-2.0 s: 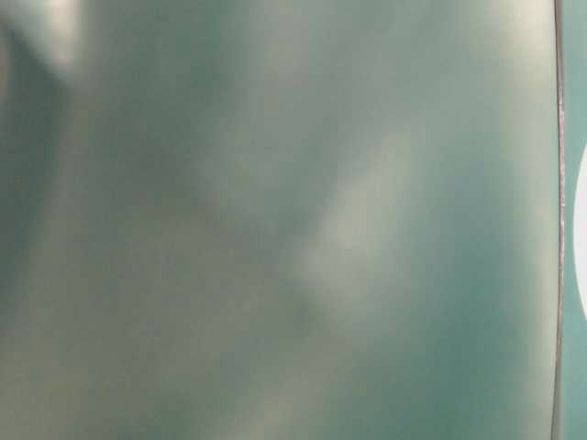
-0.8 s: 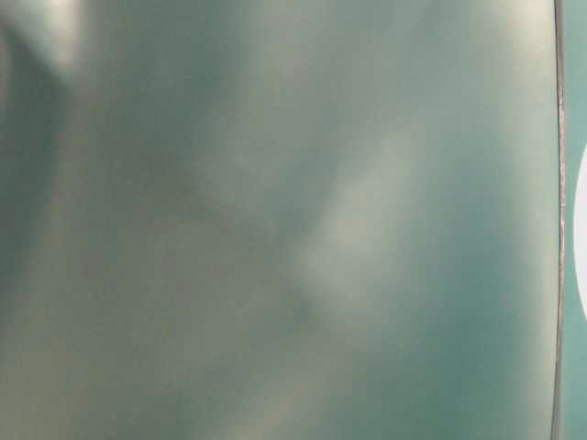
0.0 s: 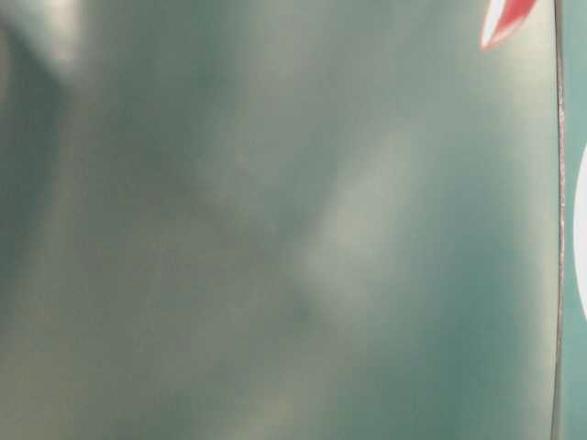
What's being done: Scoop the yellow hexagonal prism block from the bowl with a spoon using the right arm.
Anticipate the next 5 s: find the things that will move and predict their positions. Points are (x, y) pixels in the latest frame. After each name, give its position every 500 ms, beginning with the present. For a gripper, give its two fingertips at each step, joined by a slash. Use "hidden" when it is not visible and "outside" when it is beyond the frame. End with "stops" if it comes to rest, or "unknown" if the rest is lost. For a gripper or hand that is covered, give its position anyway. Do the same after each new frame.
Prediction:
red spoon: (505, 18) (519, 36) hidden hidden hidden hidden hidden hidden hidden hidden (579, 37)

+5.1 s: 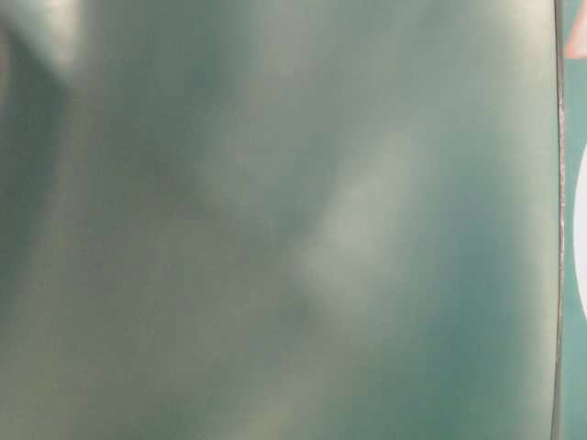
red spoon: (579, 37) (543, 62) (560, 74) (569, 87) hidden hidden hidden hidden hidden (562, 207) (541, 157)
robot's right gripper: outside outside (516, 20)/(512, 36) (546, 79)/(539, 89) (574, 110)/(565, 116) outside/(573, 112) outside outside outside/(573, 213) (535, 228)/(524, 219) (486, 154)/(483, 149)

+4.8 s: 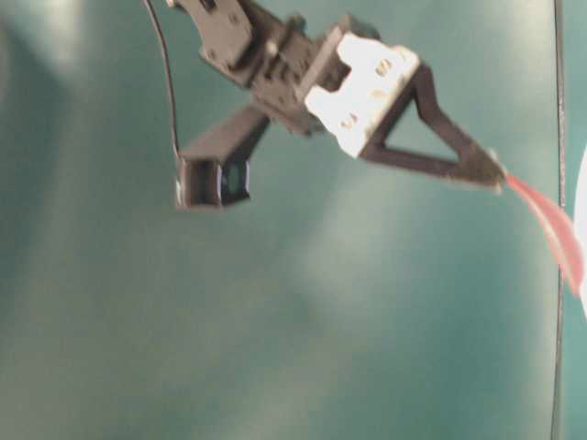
red spoon: (537, 202) (552, 106) (571, 84) (559, 93) (558, 151) (578, 205) (569, 165) (561, 124) (563, 98) (560, 105) (559, 149)
robot's right gripper: (497, 197)/(490, 191) (513, 100)/(509, 98) (585, 114)/(573, 109) outside outside/(584, 210) (536, 232)/(526, 218) (508, 151)/(499, 148) (539, 104)/(523, 116) outside/(579, 122) outside outside

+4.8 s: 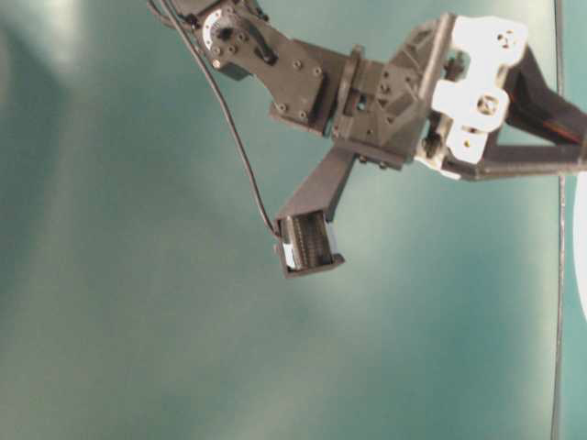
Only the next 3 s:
red spoon: (563, 131) (553, 172) (544, 193) (539, 187) (534, 180) (508, 191) (469, 212)
robot's right gripper: outside outside outside/(576, 243) outside/(576, 247) outside/(572, 238) (575, 223)/(549, 223) (452, 200)/(441, 200)

